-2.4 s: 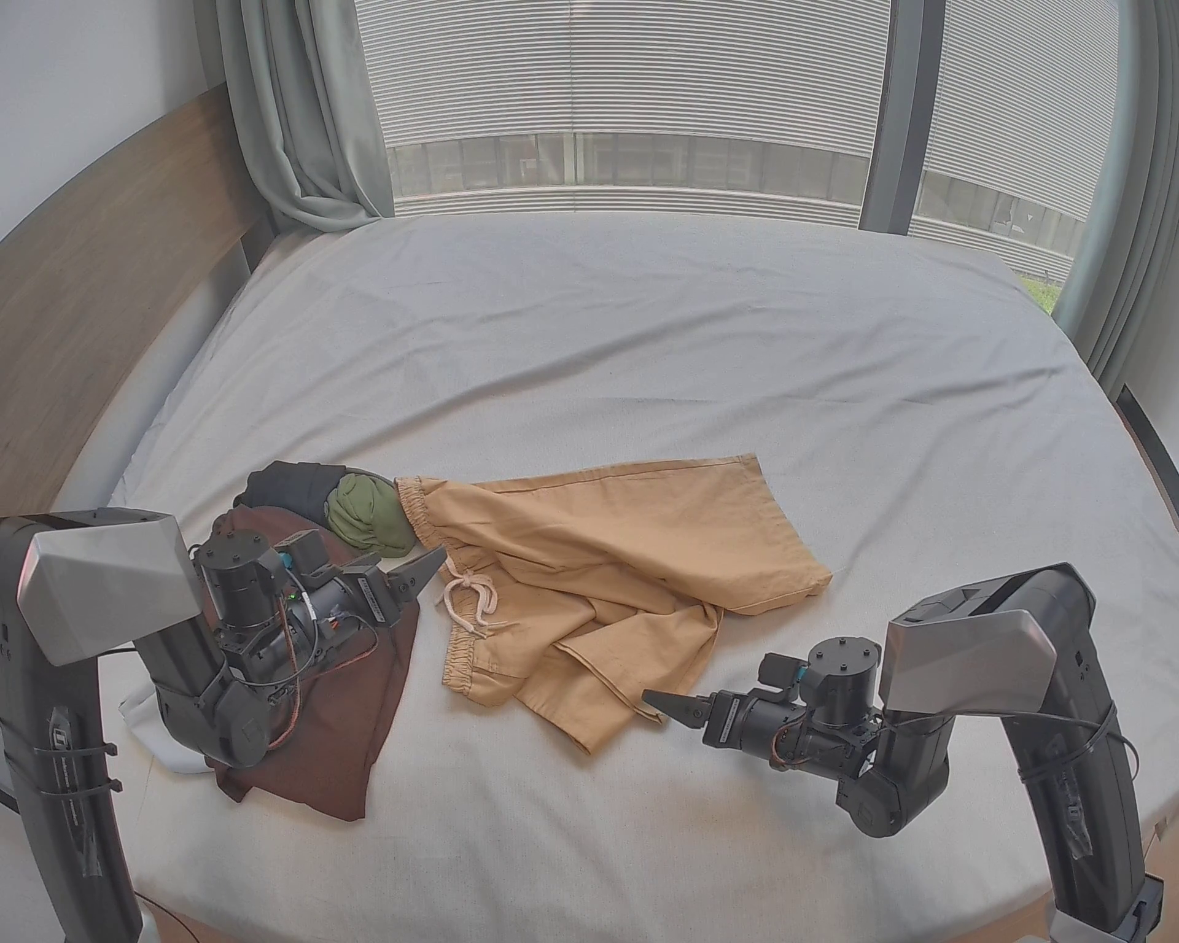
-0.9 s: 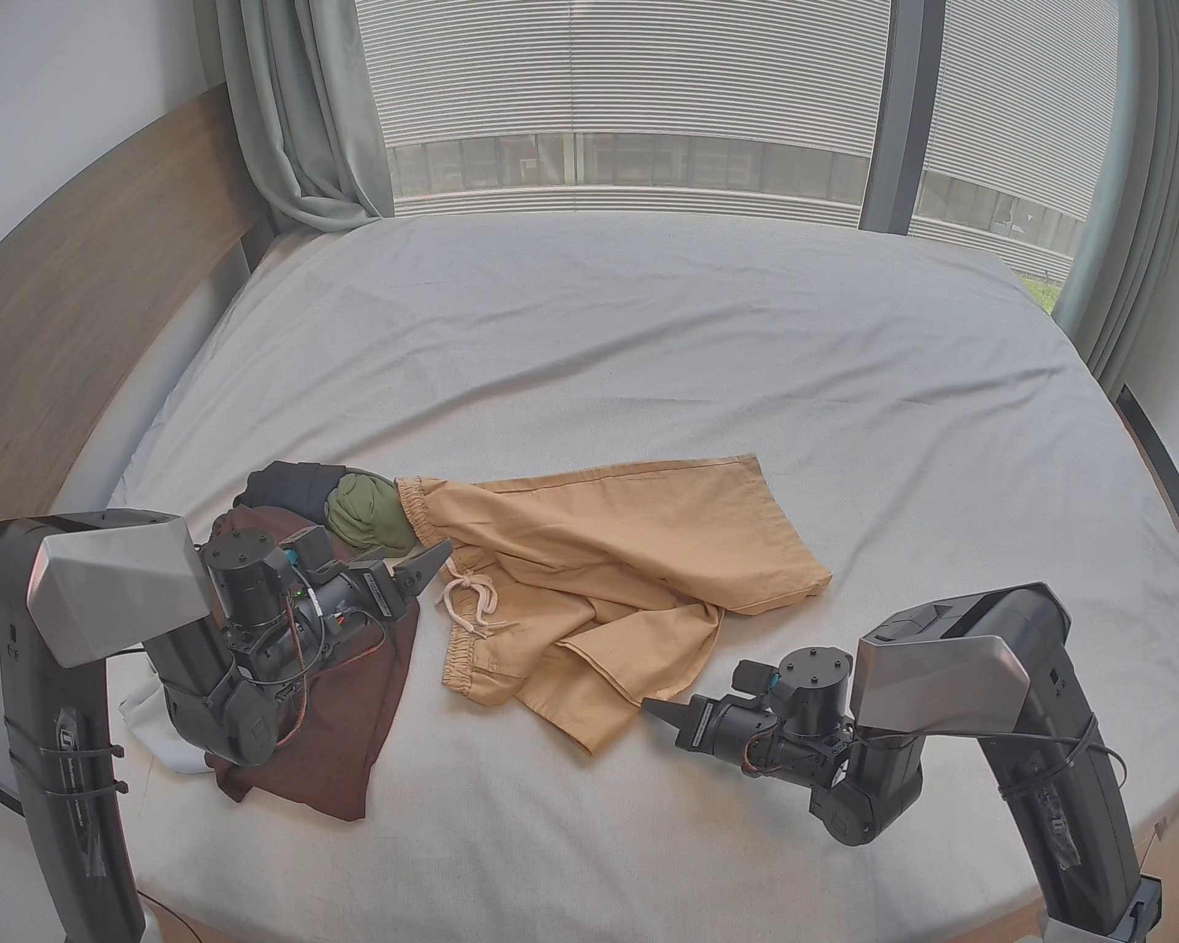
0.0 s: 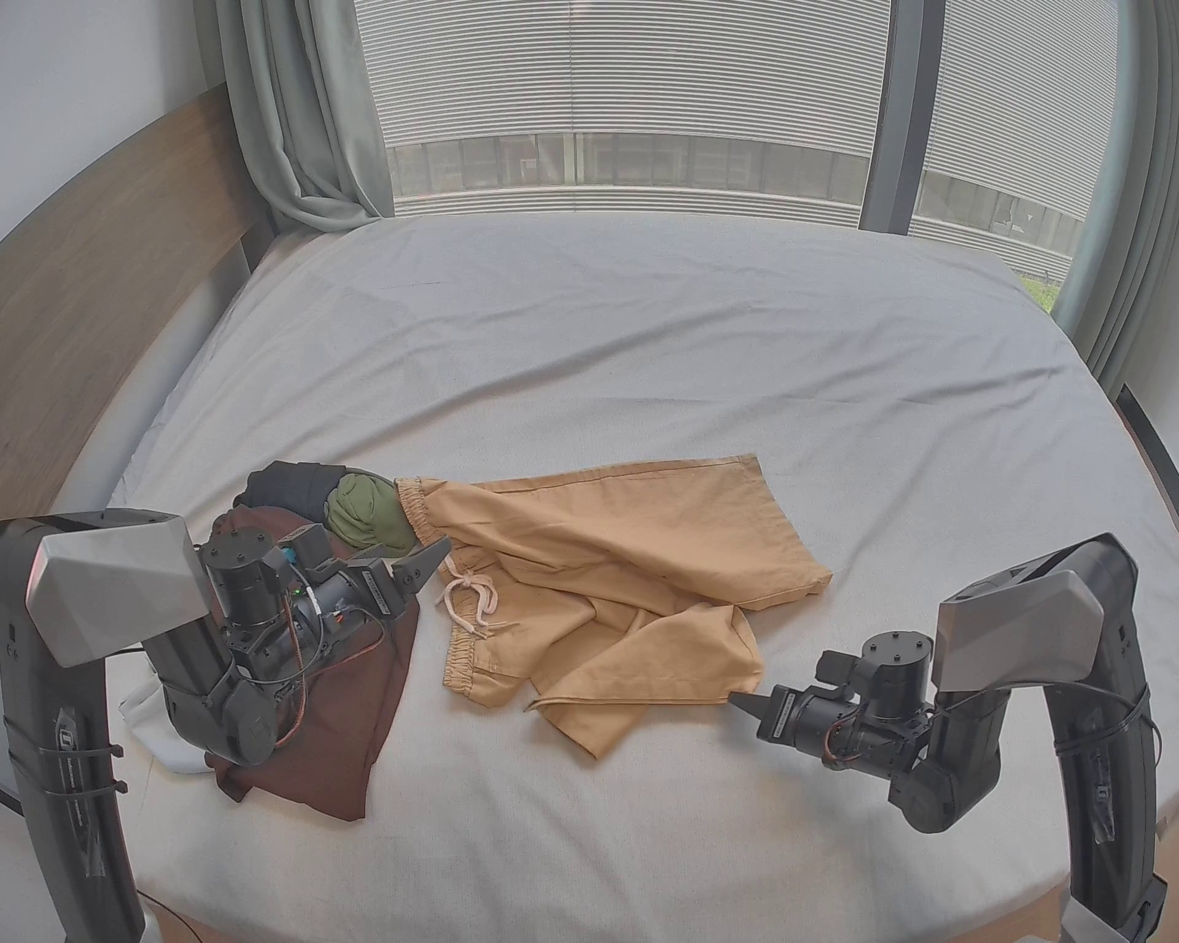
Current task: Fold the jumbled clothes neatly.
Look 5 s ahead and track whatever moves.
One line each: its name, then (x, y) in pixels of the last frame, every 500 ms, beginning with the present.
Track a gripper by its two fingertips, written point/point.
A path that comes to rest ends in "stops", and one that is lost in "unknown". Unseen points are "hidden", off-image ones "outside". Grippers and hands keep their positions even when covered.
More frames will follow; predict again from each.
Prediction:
tan drawstring shorts: (612, 578) (617, 585) (621, 592) (626, 599) (627, 599) (628, 599) (628, 599) stops
robot's left gripper: (384, 546)/(446, 540) (385, 546)/(447, 541) (387, 548)/(449, 543) (390, 549)/(452, 544) (391, 549)/(453, 544) (392, 549)/(454, 545) (391, 549)/(453, 545) (391, 549)/(453, 544) (391, 548)/(453, 544) (390, 557)/(452, 553) (399, 585)/(461, 582)
robot's right gripper: (731, 693)/(734, 693) (794, 666)/(797, 667) (822, 645)/(825, 646) (820, 629)/(837, 634) (775, 660)/(827, 671) (749, 692)/(804, 700) (720, 697)/(772, 712) (749, 705)/(765, 710) (778, 697)/(781, 698) (821, 684)/(824, 684) (795, 680)/(835, 687)

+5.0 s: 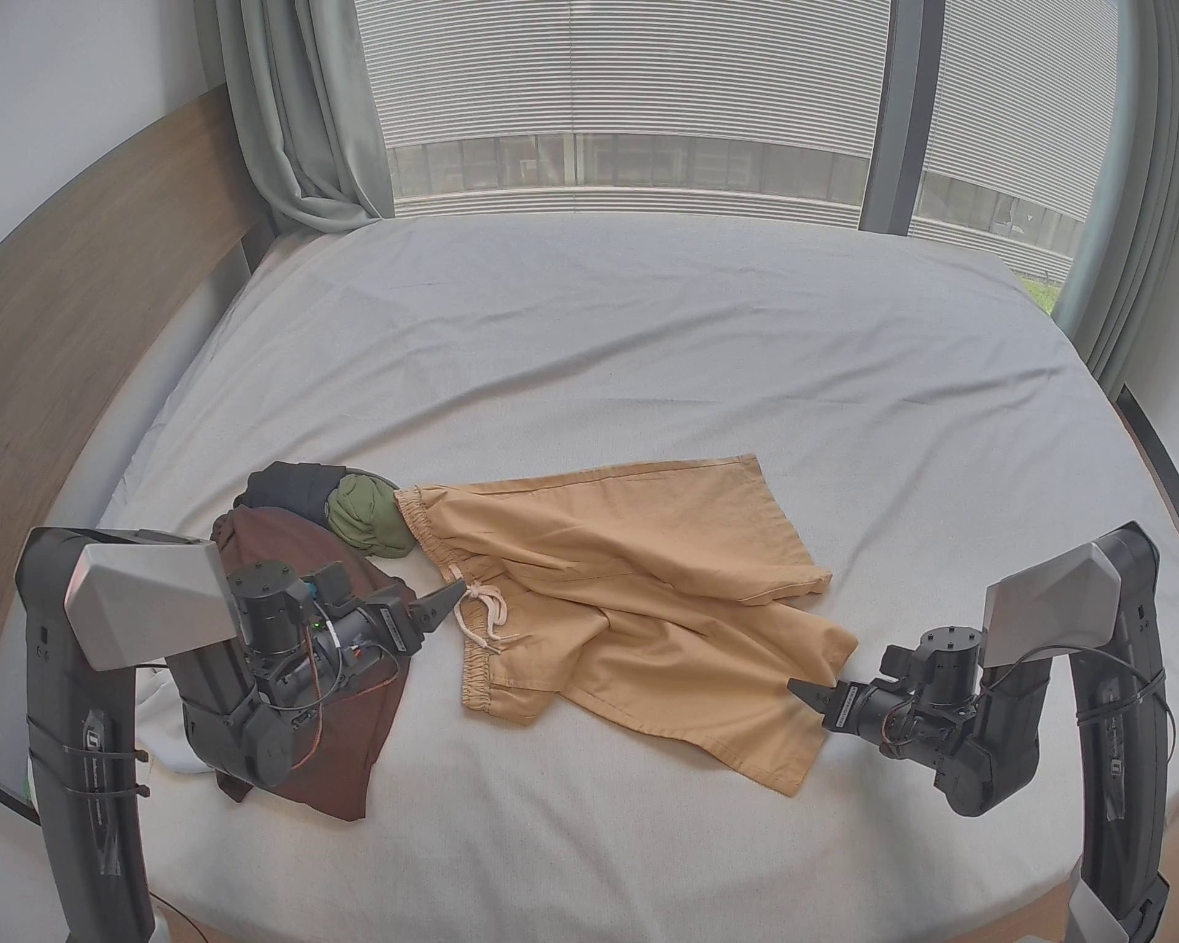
tan drawstring shorts: (637, 597) (637, 597) (637, 597) (637, 597) (637, 597) (637, 597) (637, 597) (637, 597) (637, 597) (636, 604) (630, 624)
robot's left gripper: (399, 585)/(461, 582) (436, 636)/(498, 632) (449, 662)/(511, 655) (463, 690)/(525, 685) (479, 692)/(511, 690) (485, 671)/(490, 670) (484, 665)/(489, 665) (484, 665)/(489, 665) (482, 667)/(487, 666) (467, 667)/(472, 667) (426, 688)/(430, 687)
robot's right gripper: (795, 680)/(835, 687) (784, 682)/(840, 691) (783, 681)/(839, 691) (784, 681)/(840, 690) (783, 681)/(839, 690) (773, 713)/(830, 718) (746, 755)/(806, 754) (734, 764)/(793, 767) (770, 766)/(773, 766) (792, 774)/(795, 774) (822, 784)/(826, 784)

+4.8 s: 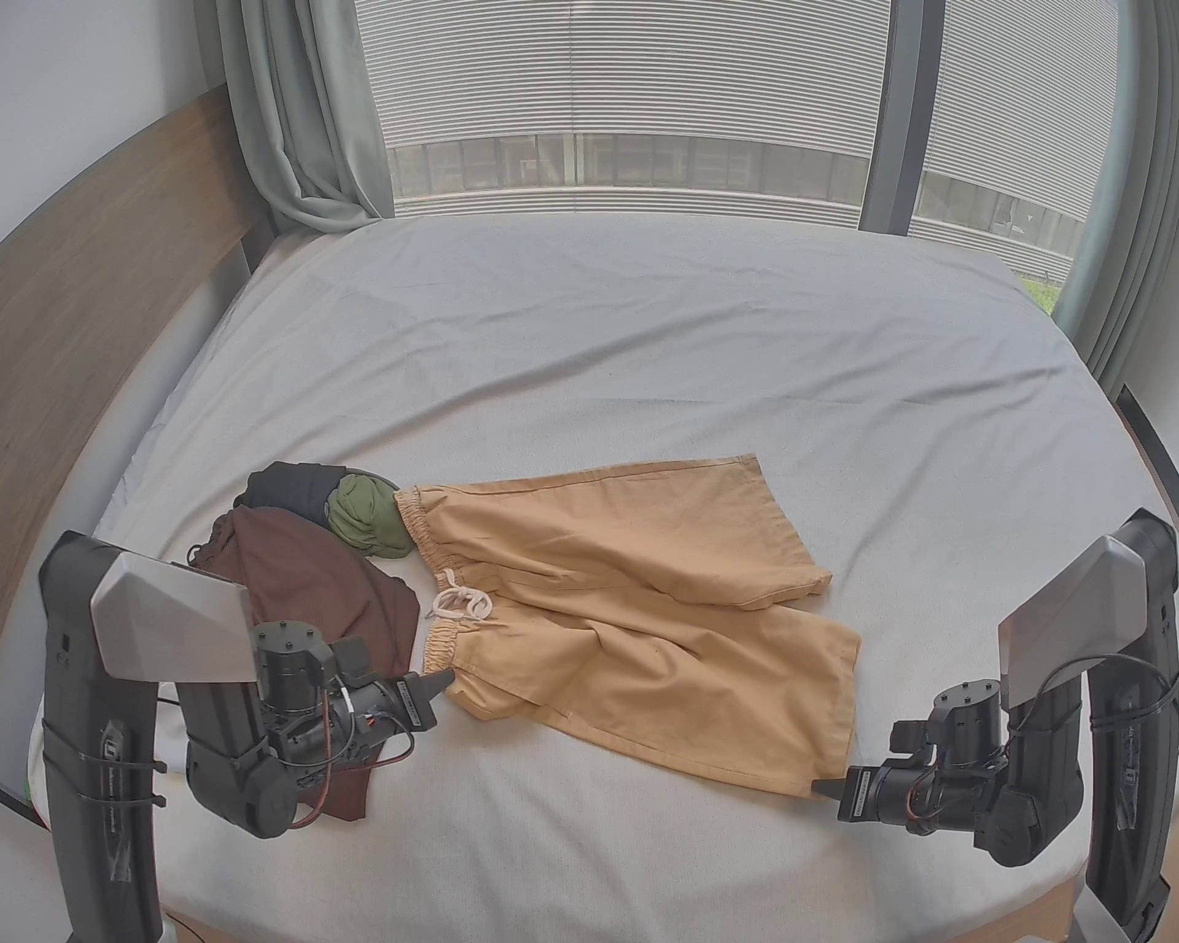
tan drawstring shorts: (636, 611) (621, 643) (617, 652) (618, 657) (619, 663) (620, 668) (621, 672) (619, 646) (615, 621) (615, 608) (619, 599)
robot's left gripper: (446, 671)/(451, 670) (395, 723)/(400, 723) (386, 756)/(391, 756) (391, 782)/(396, 782) (393, 797)/(398, 798) (388, 815)/(393, 816) (393, 808)/(398, 810) (394, 740)/(399, 741) (390, 702)/(395, 701) (391, 681)/(396, 680) (390, 661)/(394, 660)
robot's right gripper: (816, 781)/(819, 781) (830, 795)/(834, 795) (838, 806)/(841, 806) (840, 808)/(843, 808) (841, 813)/(844, 813) (847, 822)/(851, 822) (842, 802)/(845, 802) (847, 741)/(850, 741) (849, 676)/(852, 676) (852, 642)/(855, 642) (844, 594)/(847, 595)

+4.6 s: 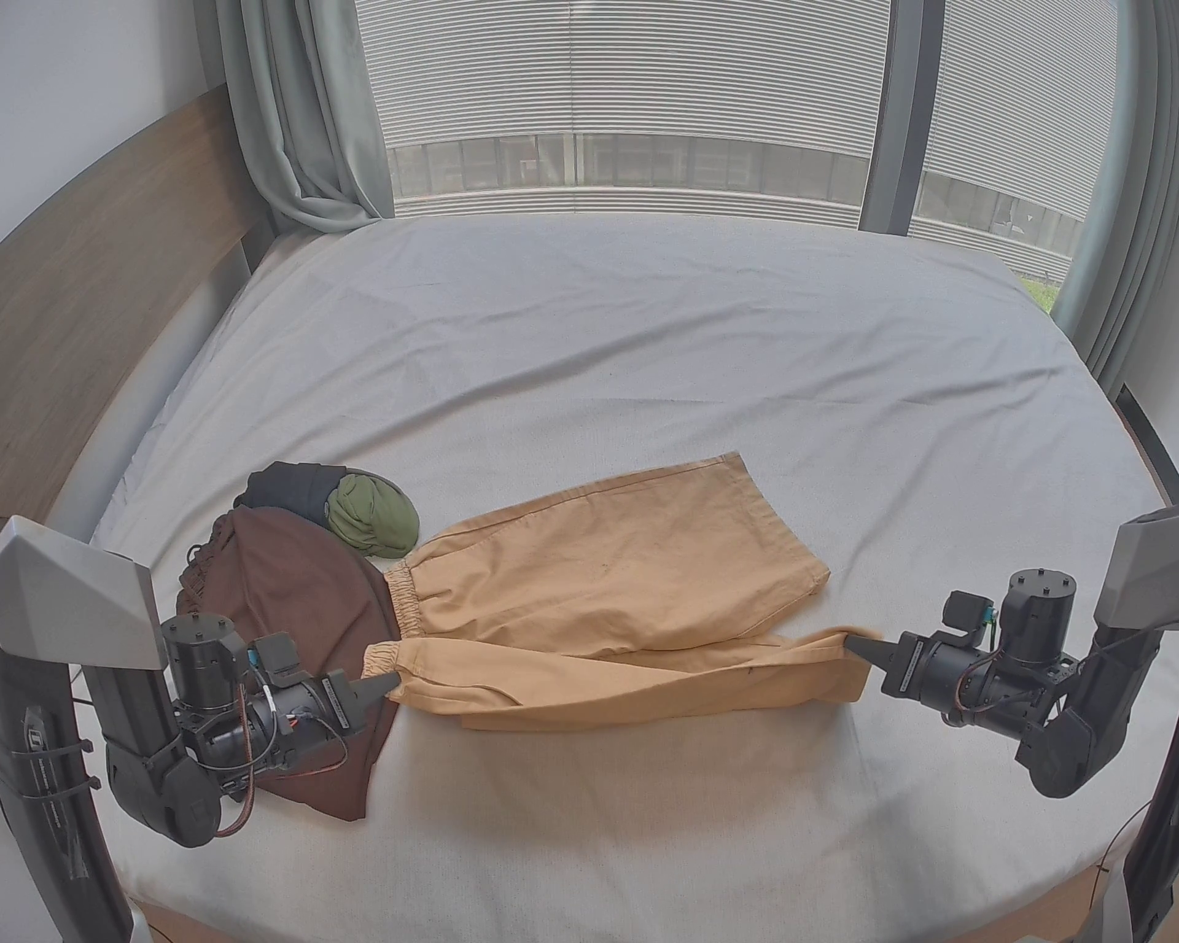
tan drawstring shorts: (615, 606) (621, 597) (624, 588) (626, 579) (624, 572) (616, 571) (613, 571) (612, 573) stops
robot's left gripper: (390, 677)/(394, 676) (390, 659)/(394, 657) (395, 639)/(399, 636) (394, 619)/(398, 616) (389, 602)/(393, 598) (386, 589)/(390, 585) (390, 587)/(393, 584) (391, 586)/(395, 582) (384, 593)/(396, 581) (345, 583)/(387, 535) (348, 580)/(390, 530)
robot's right gripper: (850, 637)/(853, 638) (843, 585)/(846, 586) (844, 532)/(847, 533) (845, 486)/(848, 487) (829, 451)/(832, 453) (805, 450)/(808, 452) (789, 454)/(792, 455) (780, 462)/(783, 463) (767, 459)/(788, 469) (744, 453)/(792, 476) (746, 481)/(797, 505)

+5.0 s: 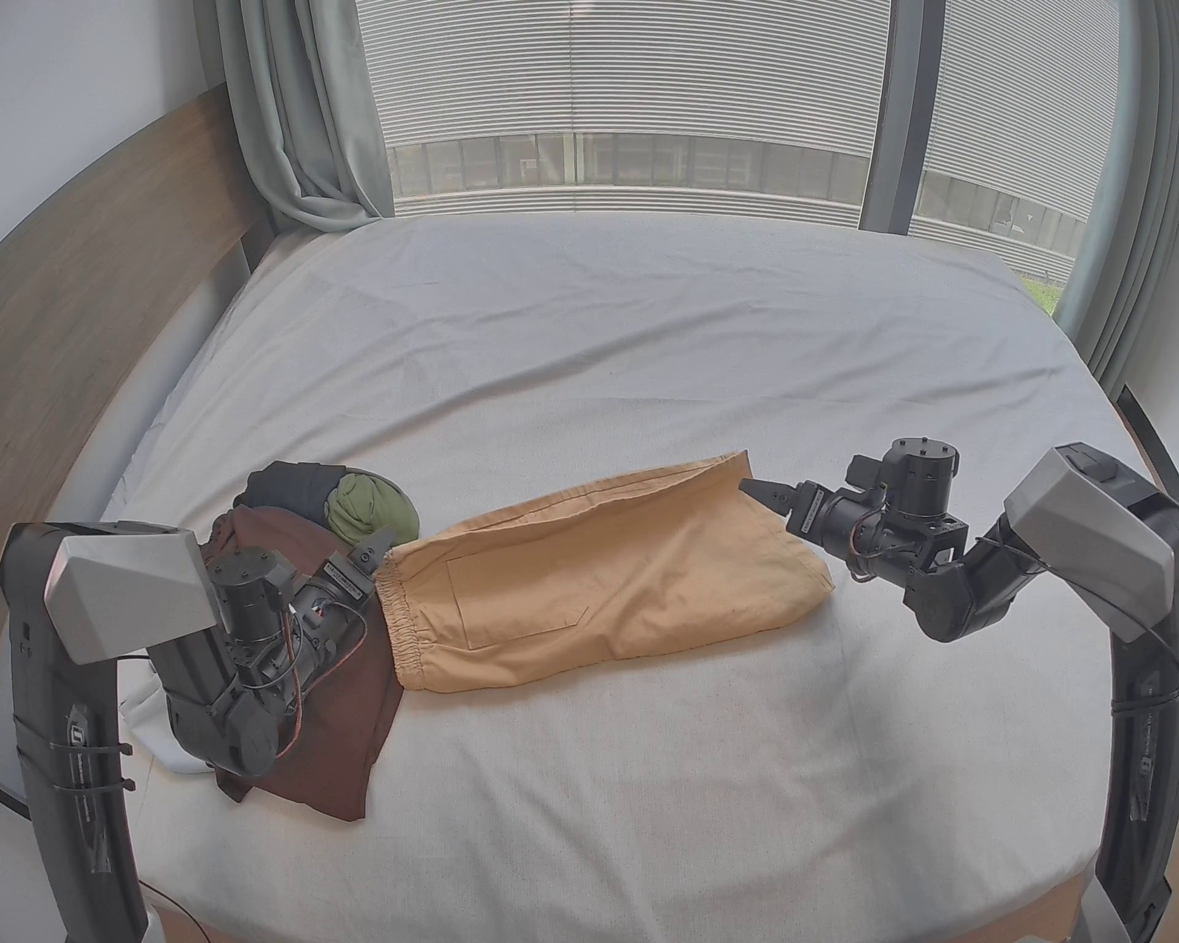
tan drawstring shorts: (604, 575) (604, 575) (604, 575) (604, 575) (604, 575) (604, 575) (604, 575) (610, 579) (627, 594) (659, 625) (679, 650)
robot's left gripper: (348, 580)/(390, 530) (371, 579)/(418, 532) (375, 596)/(442, 575) (359, 612)/(436, 615) (349, 614)/(426, 618) (351, 621)/(428, 625) (353, 623)/(429, 626) (354, 625)/(430, 628) (355, 627)/(430, 630) (355, 629)/(429, 630) (370, 637)/(441, 636)
robot's right gripper: (746, 481)/(797, 505) (777, 530)/(831, 555) (776, 559)/(830, 583) (766, 592)/(819, 616) (750, 591)/(802, 615) (713, 581)/(764, 606) (701, 578)/(749, 603) (729, 597)/(733, 599) (760, 621)/(764, 623) (794, 661)/(798, 662) (817, 700)/(821, 701)

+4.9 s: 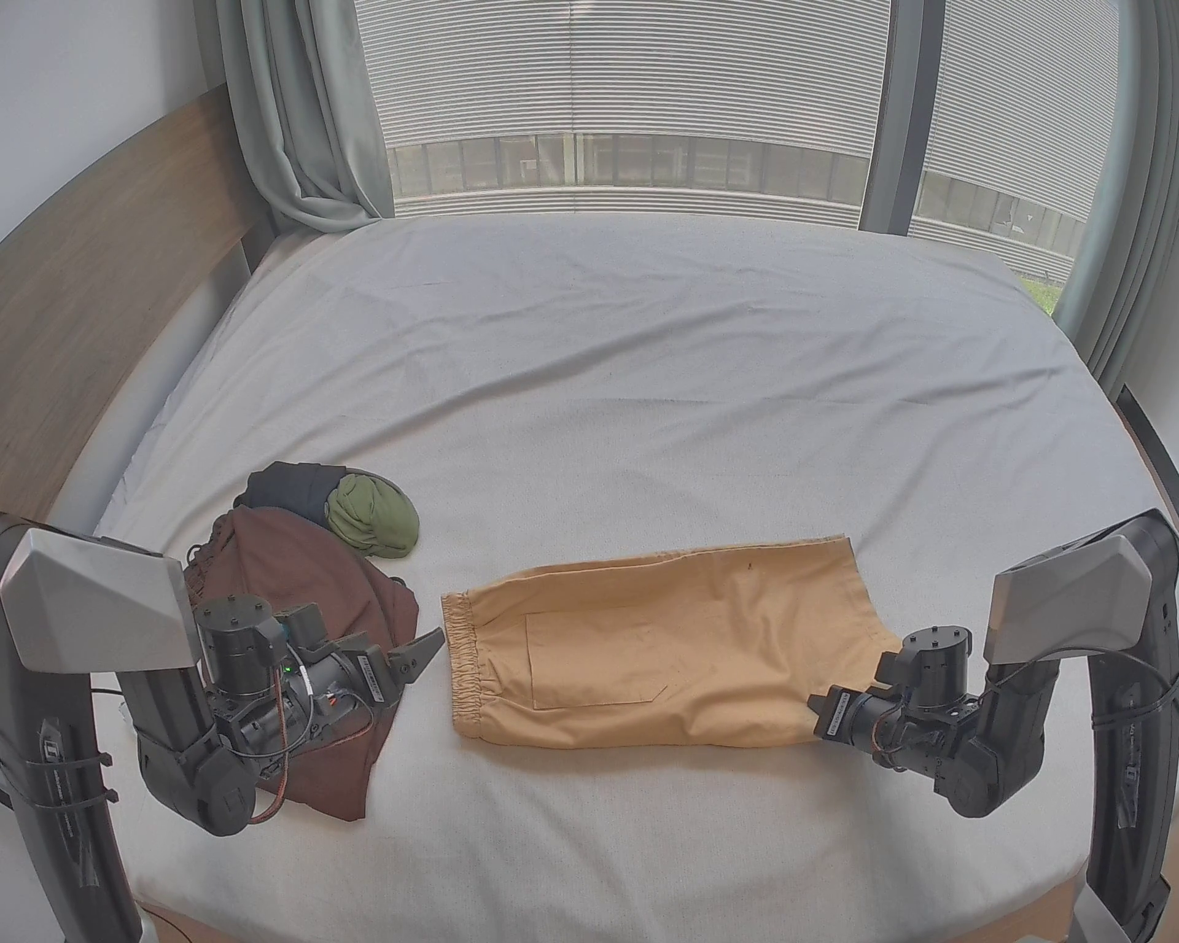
tan drawstring shorts: (678, 648) (682, 655) (683, 658) (683, 658) (683, 658) (683, 658) (682, 658) (676, 661) (658, 670) (623, 682) (596, 690)
robot's left gripper: (368, 634)/(439, 633) (379, 645)/(448, 639) (409, 645)/(476, 634) (435, 670)/(502, 660) (448, 683)/(514, 673) (472, 674)/(533, 658) (483, 669)/(540, 649) (492, 660)/(499, 656) (482, 682)/(489, 678) (434, 686)/(441, 682) (395, 685)/(402, 681)
robot's right gripper: (814, 697)/(818, 698) (802, 710)/(836, 717) (789, 781)/(855, 778) (747, 727)/(810, 723) (746, 717)/(806, 716) (749, 708)/(808, 708) (747, 710)/(806, 709) (750, 704)/(809, 706) (761, 692)/(818, 697) (759, 697)/(817, 702) (757, 701)/(815, 706)

